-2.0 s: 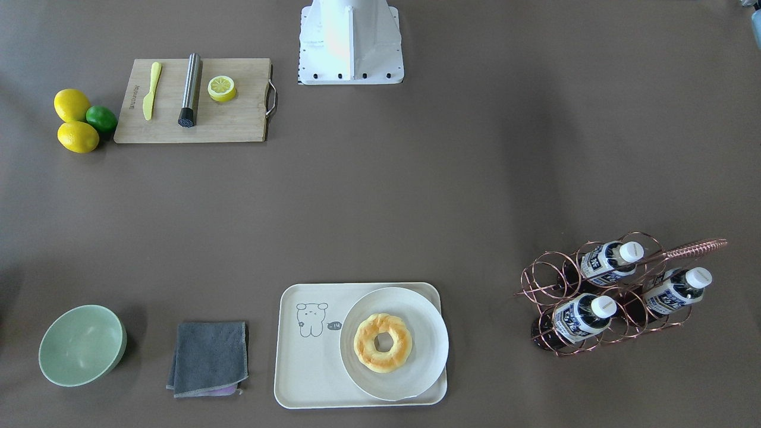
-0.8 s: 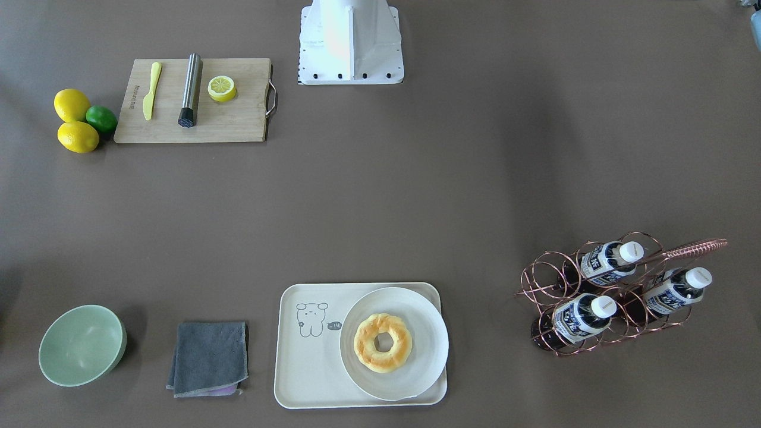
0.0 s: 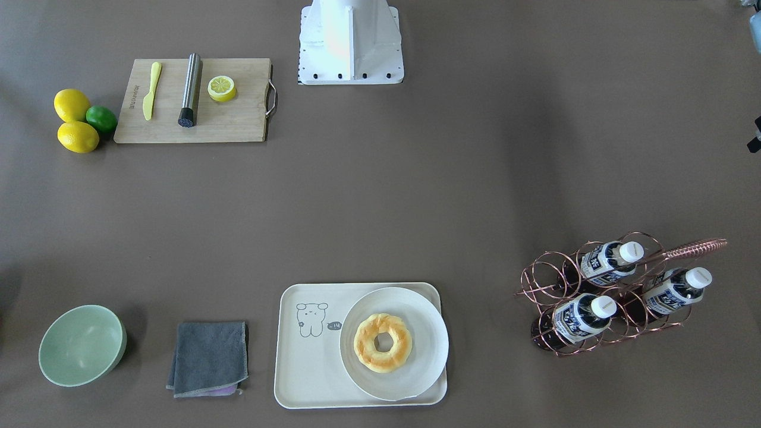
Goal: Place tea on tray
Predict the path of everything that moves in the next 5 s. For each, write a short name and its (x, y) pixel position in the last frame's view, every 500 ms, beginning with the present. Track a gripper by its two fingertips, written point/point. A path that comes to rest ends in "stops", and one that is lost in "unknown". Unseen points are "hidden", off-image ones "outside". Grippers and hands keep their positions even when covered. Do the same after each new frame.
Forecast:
robot's left gripper: outside/(752, 149) outside/(750, 142) outside/(750, 141) outside/(750, 141) outside/(749, 142) outside/(749, 142) outside/(750, 141) outside/(752, 139) outside/(758, 134) outside outside/(751, 134)

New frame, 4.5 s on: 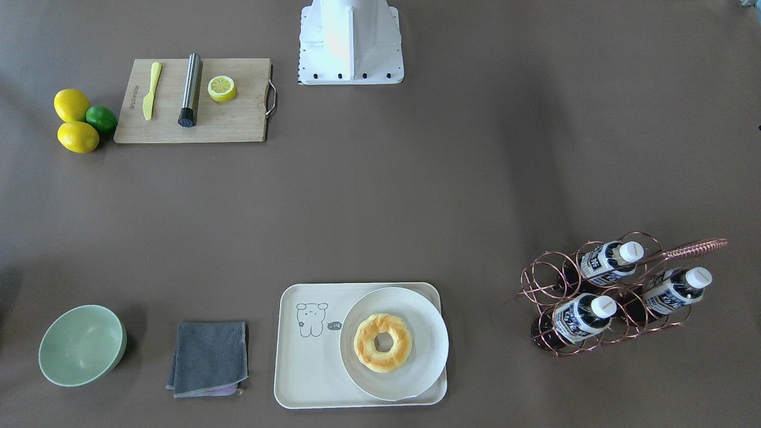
tea bottle with white cap: (599, 265) (599, 265) (599, 265) (599, 265) (599, 265) (599, 265) (599, 265) (599, 265) (603, 264) (611, 263) (618, 262)
robot's left gripper: outside outside/(748, 136) (751, 168)/(706, 169) (699, 192)/(653, 193) (656, 211)/(610, 212) (650, 231)/(605, 231) (651, 247)/(606, 247) (652, 258)/(609, 259) (643, 261)/(614, 261) (640, 263)/(621, 263) (664, 266)/(645, 266)

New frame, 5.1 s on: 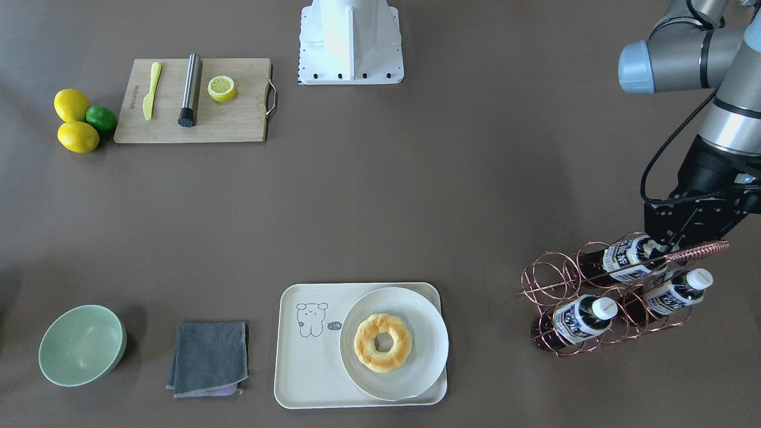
tea bottle with white cap: (620, 262) (631, 238) (643, 215) (580, 196) (465, 181) (393, 172) (372, 171) (362, 169) stops
robot's left gripper: (671, 264)/(651, 265) (706, 231)/(686, 231) (723, 195)/(701, 196) (614, 156)/(590, 155) (461, 154)/(439, 152) (394, 156)/(374, 154) (370, 153)/(352, 151) (368, 152)/(350, 150) stops

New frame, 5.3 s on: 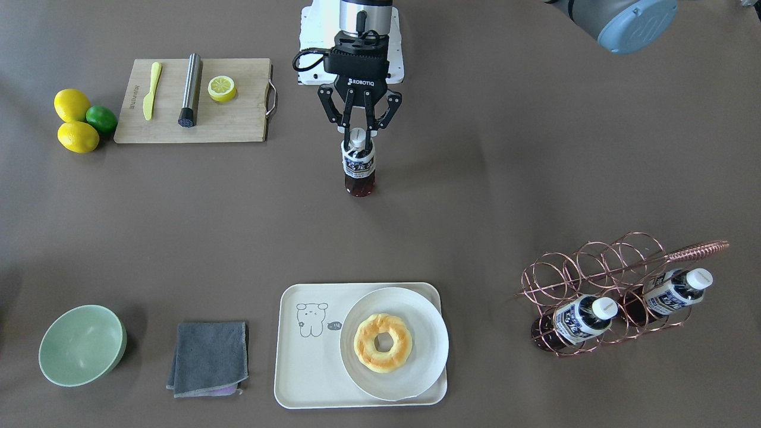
robot's left gripper: (363, 147)/(345, 145) (361, 145)/(344, 143) (361, 145)/(343, 143) (369, 144)/(336, 140) (381, 145)/(340, 140) (493, 167)/(446, 162) (661, 173)/(603, 162) (748, 161)/(691, 148) (760, 159)/(706, 146) (759, 170)/(708, 157) (760, 176)/(709, 162)
robot's right gripper: outside outside outside outside outside outside outside outside (129, 113)/(82, 129) (291, 101)/(243, 111) (373, 96)/(325, 102)

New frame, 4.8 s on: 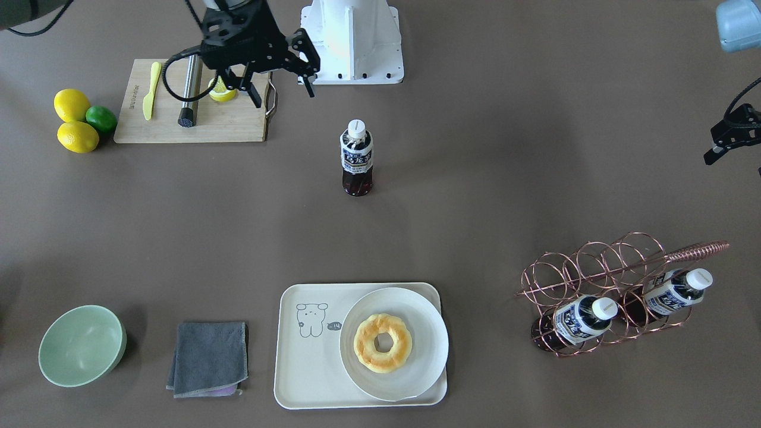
tea bottle with white cap: (357, 160) (357, 160) (357, 160) (357, 160) (357, 160) (357, 161) (357, 161) (357, 164) (340, 217) (324, 269) (309, 316)
robot's left gripper: (760, 175)/(709, 162) (760, 175)/(709, 161) (760, 171)/(709, 157) (757, 169)/(707, 155) (756, 169)/(707, 155) (756, 167)/(707, 153) (757, 165)/(708, 150) stops
robot's right gripper: (350, 91)/(301, 99) (379, 110)/(335, 113) (372, 126)/(332, 128) (369, 131)/(335, 132) (371, 130)/(341, 131) (369, 131)/(348, 132) (368, 133)/(351, 134) (363, 138)/(345, 139) (333, 164)/(312, 164) (306, 240)/(284, 240) (309, 297)/(287, 297)

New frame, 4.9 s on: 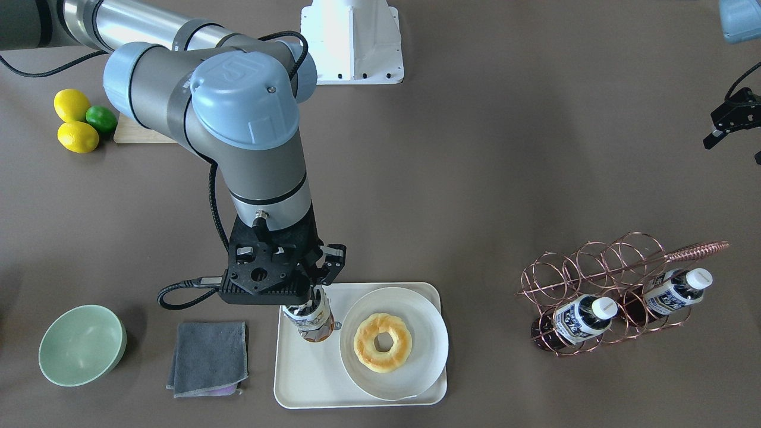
tea bottle with white cap: (309, 315) (307, 325) (305, 331) stops
robot's left gripper: (756, 161)/(708, 146) (755, 157)/(708, 144) (754, 156)/(707, 142) (753, 156)/(707, 142) (753, 159)/(706, 145) (752, 161)/(706, 149) (754, 175)/(710, 166) outside/(725, 173) outside outside outside
robot's right gripper: (311, 294)/(288, 293) (306, 313)/(284, 313) (304, 314)/(282, 314) (303, 313)/(281, 313) (304, 312)/(279, 313) (305, 301)/(248, 303) (195, 238)/(138, 244) (64, 189)/(7, 197) outside outside outside

